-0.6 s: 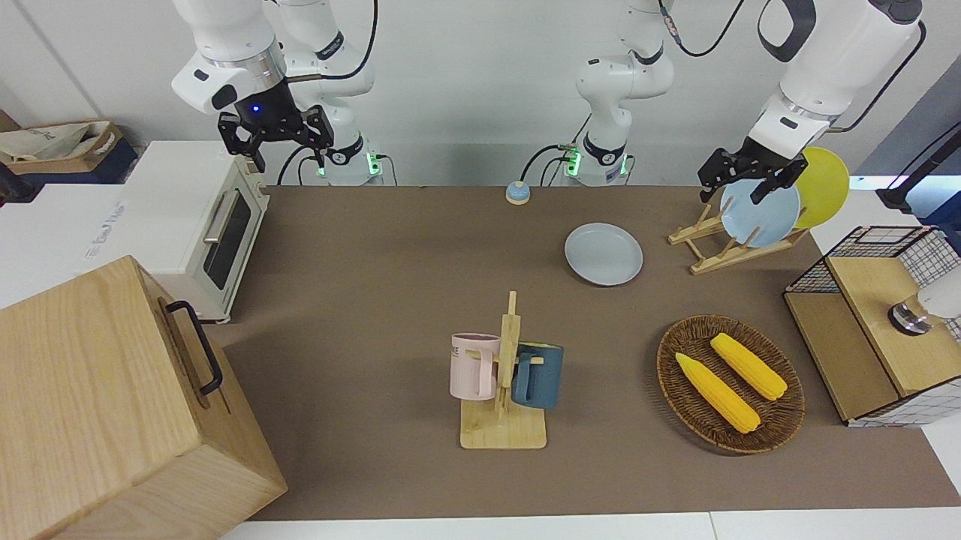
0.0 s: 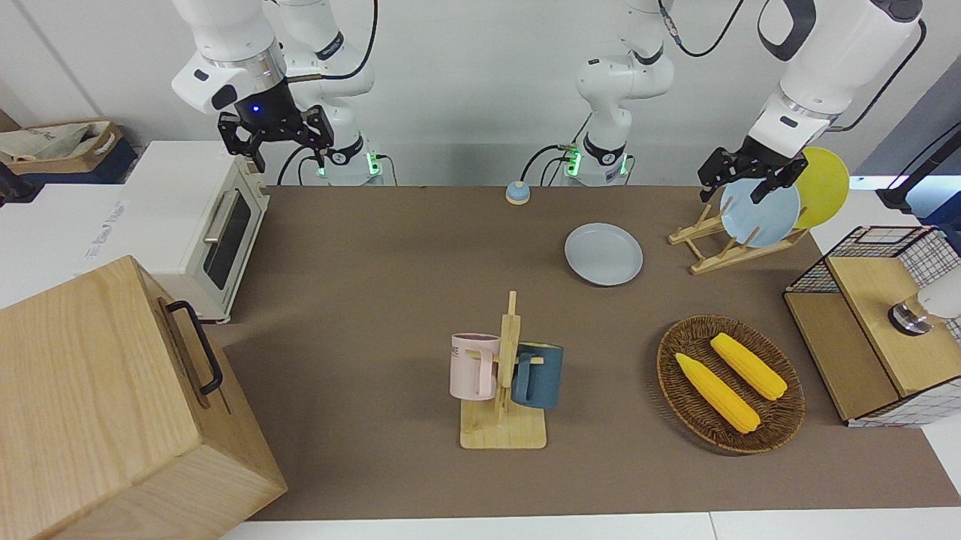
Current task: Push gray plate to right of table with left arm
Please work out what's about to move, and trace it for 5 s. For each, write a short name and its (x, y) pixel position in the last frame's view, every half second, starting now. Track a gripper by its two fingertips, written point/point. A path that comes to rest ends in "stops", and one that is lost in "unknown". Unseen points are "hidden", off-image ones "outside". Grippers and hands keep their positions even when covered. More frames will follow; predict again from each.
gray plate: (604, 253) (604, 253) (604, 253) (604, 253) (604, 253) (604, 253) (604, 254) (604, 254) (605, 255) (600, 256) (562, 261)
right gripper: (704, 201)/(754, 202) (700, 202)/(749, 203) (695, 202)/(743, 204) (683, 208)/(729, 208) (656, 228)/(698, 228) (636, 240)/(676, 240) (625, 249)/(659, 249) (628, 252)/(650, 253) (632, 255)/(642, 257) (629, 257)/(633, 259) (592, 261)/(597, 261)

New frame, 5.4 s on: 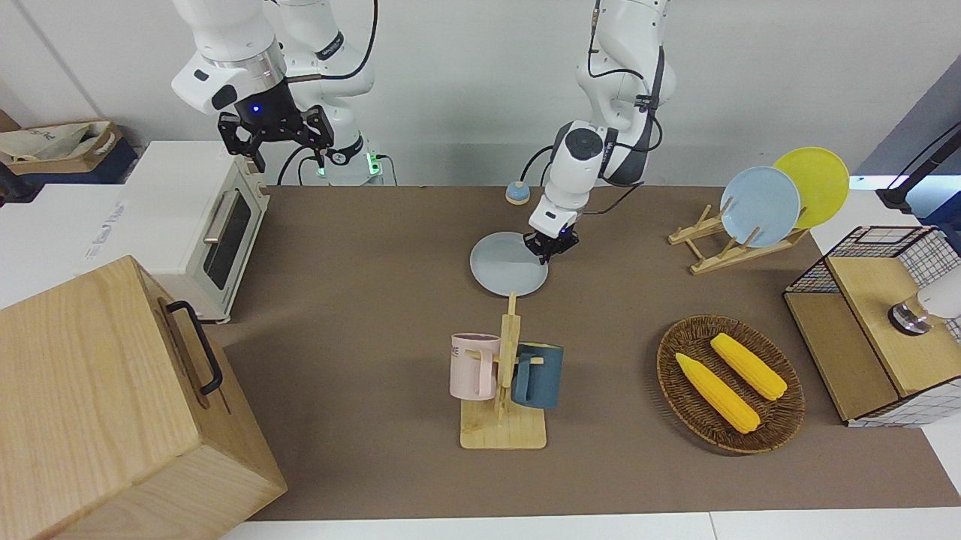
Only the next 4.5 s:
gray plate: (509, 264) (492, 265) (435, 267) (405, 267) stops
right gripper: (539, 262)/(544, 262) (523, 262)/(528, 262) (467, 262)/(471, 262) (439, 262)/(443, 262) (433, 263)/(445, 262) (429, 264)/(452, 262) (425, 265)/(459, 261) (481, 250)/(524, 247) (501, 245)/(545, 242) (602, 208)/(649, 208)

